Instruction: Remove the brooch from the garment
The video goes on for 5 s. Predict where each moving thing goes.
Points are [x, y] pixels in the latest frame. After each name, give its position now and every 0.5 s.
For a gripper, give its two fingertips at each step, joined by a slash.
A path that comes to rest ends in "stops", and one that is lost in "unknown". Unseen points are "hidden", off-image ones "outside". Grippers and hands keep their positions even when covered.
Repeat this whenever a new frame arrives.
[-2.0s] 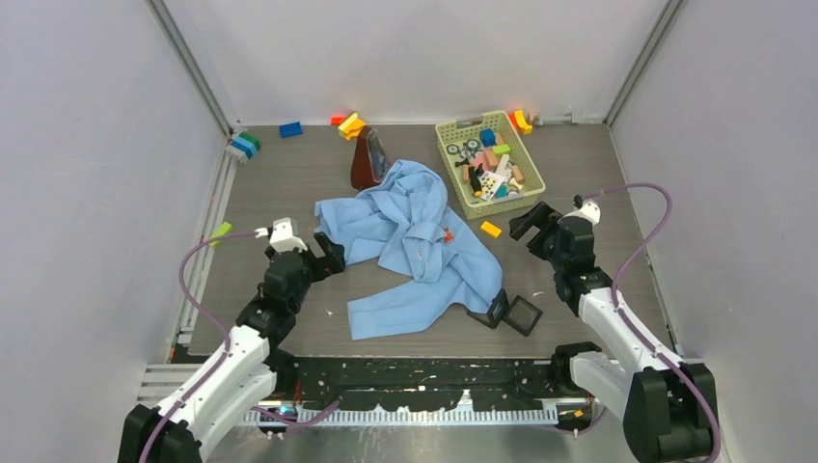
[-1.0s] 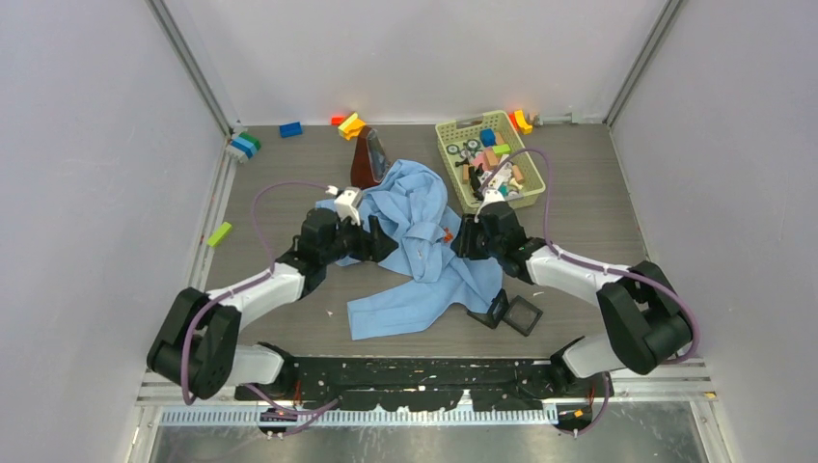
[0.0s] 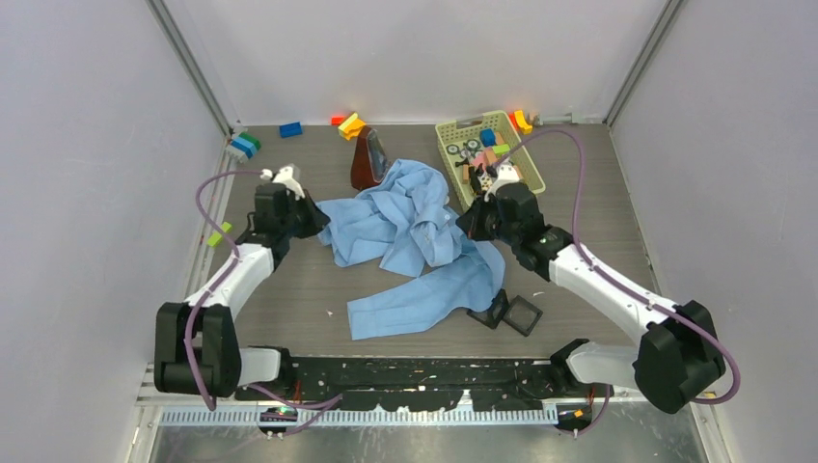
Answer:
light blue shirt: [412, 248] [407, 249] [406, 249] [406, 249] [396, 248] [375, 251] [366, 254] [372, 246] [441, 132] [441, 214] [438, 234]
round brown brooch: hidden [438, 206] [438, 206] [438, 206] hidden [371, 192] [378, 191] [390, 191] hidden hidden [346, 206]
robot's left gripper: [329, 219]/[330, 218] [374, 264]/[388, 252] [391, 269]/[400, 249] [395, 277]/[405, 257] [382, 216]/[382, 215] [314, 199]/[315, 198] [324, 202]/[324, 201] [364, 192]/[365, 192] [349, 25]/[350, 24] [320, 183]/[320, 182] [300, 249]/[301, 248]
robot's right gripper: [458, 222]/[459, 222] [434, 224]/[434, 224] [435, 237]/[435, 237] [431, 238]/[431, 238] [427, 253]/[447, 250] [436, 256]/[467, 254] [397, 276]/[424, 270] [405, 253]/[405, 253] [496, 82]/[496, 82] [396, 270]/[397, 270] [387, 291]/[415, 279]

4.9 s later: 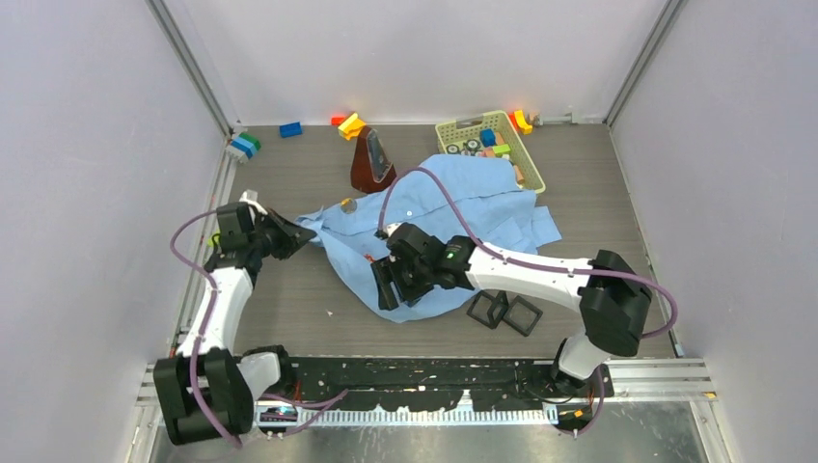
light blue shirt: [440, 233] [432, 237] [427, 240] stops
orange brooch: [371, 258] [366, 266] [364, 270] [367, 274] [368, 274] [369, 275] [369, 275] [369, 275] [369, 275] hidden [367, 271]
black square display case: [487, 308] [487, 308] [487, 308] [487, 308] [487, 308] [487, 308] [516, 297] [546, 285] [555, 281] stops
robot's left gripper: [312, 234]/[312, 233] [277, 282]/[300, 255] [326, 245]/[350, 237] [356, 268]/[383, 268] [358, 294]/[379, 295] [367, 311]/[371, 310] [365, 308]/[368, 308] [354, 301]/[365, 301] [340, 278]/[365, 279] [357, 272]/[380, 278] [368, 269]/[383, 274]
robot's right gripper: [381, 304]/[404, 293] [389, 283]/[409, 277] [384, 310]/[396, 306] [436, 290]/[473, 288] [476, 295]/[509, 301] [492, 304]/[502, 306] [529, 267]/[535, 269] [557, 270]/[568, 277] [522, 249]/[559, 263] [459, 256]/[490, 259] [423, 270]/[450, 271]

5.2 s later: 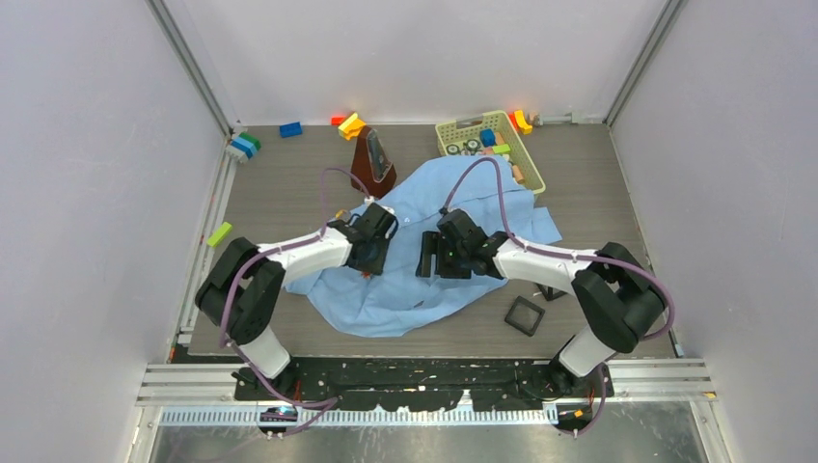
light blue shirt: [423, 246] [423, 252] [423, 252] [423, 252] [423, 252] [423, 252] [423, 252] [431, 242] [439, 231] stops
orange brooch: [367, 271] [364, 272] [364, 275] [364, 275] [364, 275] [363, 275] [363, 275] [366, 242] [370, 207] [373, 196] [375, 201]
robot's left gripper: [367, 267]/[376, 270] [366, 269]/[372, 269] [363, 271]/[376, 272] [361, 271]/[366, 272] [356, 273]/[369, 274] [362, 269]/[370, 270] [365, 272]/[366, 272] [364, 237]/[365, 238] [371, 199]/[372, 199] stops
robot's right gripper: [417, 273]/[443, 274] [398, 267]/[418, 268] [388, 271]/[408, 271] [386, 274]/[406, 273] [386, 275]/[405, 274] [391, 273]/[409, 272] [395, 274]/[413, 274] [382, 263]/[402, 266] [385, 223]/[400, 228] [388, 198]/[395, 206] [385, 204]/[393, 212]

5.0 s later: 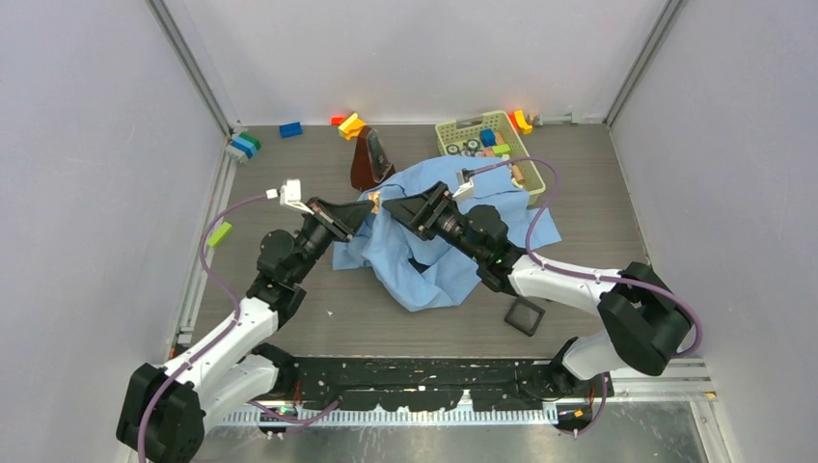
orange brooch: [374, 201] [377, 200] [376, 198] [376, 200] [377, 203] [378, 203] [377, 201] [377, 208] [379, 221] [371, 227] [374, 229]
robot's left gripper: [371, 201]/[371, 201] [374, 201]/[374, 201] [374, 201]/[375, 200] [375, 205]/[375, 205] [375, 205]/[375, 205] [377, 205]/[377, 204] [376, 203]/[376, 203] [377, 206]/[378, 206] [374, 223]/[375, 223] [368, 228]/[369, 228] [372, 229]/[373, 229]
robot's right gripper: [385, 203]/[393, 212] [382, 204]/[386, 210] [378, 203]/[381, 207] [381, 209]/[385, 217] [389, 205]/[389, 210] [387, 202]/[387, 206] [383, 202]/[383, 204] [383, 205]/[384, 208] [385, 226]/[388, 227] [385, 228]/[394, 234] [389, 232]/[396, 237]

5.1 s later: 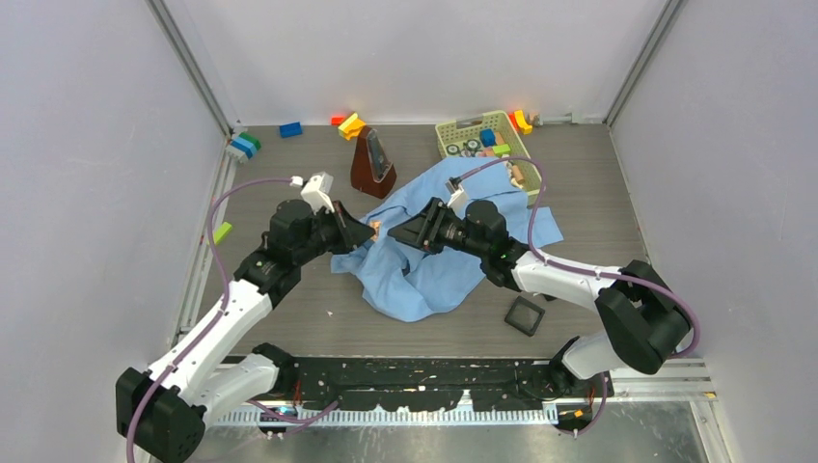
orange brooch: [374, 229] [380, 225] [372, 226] [368, 223] [368, 216] [368, 213] [369, 211] [367, 210] [366, 213] [370, 221] [373, 228]
robot's left gripper: [372, 230]/[373, 230] [377, 225]/[378, 225] [369, 225]/[370, 225] [365, 223]/[365, 223] [365, 218]/[366, 217] [365, 214]/[365, 214] [367, 213]/[367, 213] [367, 213]/[367, 213] [364, 216]/[365, 216] [365, 222]/[366, 222] [369, 228]/[370, 228]
robot's right gripper: [389, 232]/[396, 237] [387, 231]/[388, 232] [377, 241]/[378, 241] [372, 245]/[380, 251] [381, 217]/[383, 223] [382, 214]/[383, 225] [377, 217]/[378, 225] [374, 216]/[375, 223] [370, 221]/[371, 225] [371, 233]/[372, 234] [381, 240]/[384, 243]

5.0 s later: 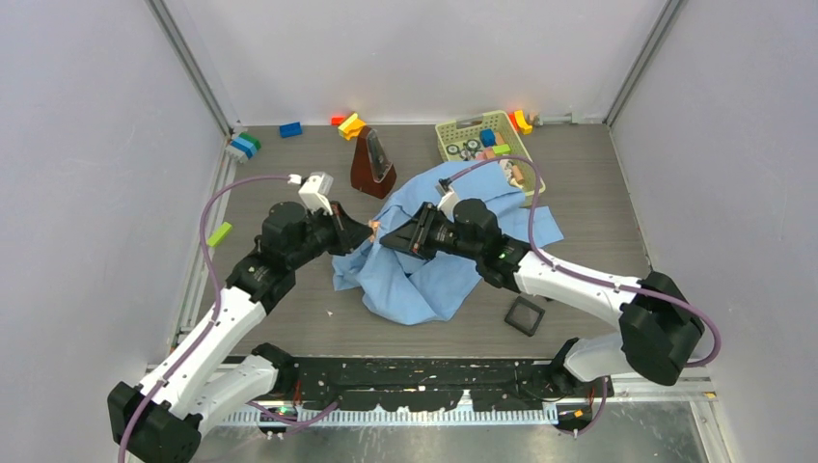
orange brooch: [373, 228] [374, 231] [380, 232] [382, 234] [380, 241] [378, 247] [378, 248] [378, 248] [374, 250] [363, 247] [343, 234]
robot's left gripper: [369, 228]/[370, 228] [371, 233]/[372, 233] [378, 232]/[379, 232] [380, 236]/[381, 236] [379, 249]/[380, 249] [373, 251]/[374, 251] [375, 248]/[375, 248] [376, 248]/[377, 248] [372, 252]/[373, 252] [361, 249]/[362, 249] [335, 234]/[337, 234]
robot's right gripper: [381, 240]/[384, 242] [388, 240]/[392, 242] [387, 242]/[388, 242] [387, 244]/[387, 245] [383, 257]/[383, 257] [382, 254]/[384, 254] [385, 248]/[389, 249] [381, 250]/[382, 250] [378, 254]/[379, 254] [379, 255]/[387, 256] [374, 250]/[397, 252]

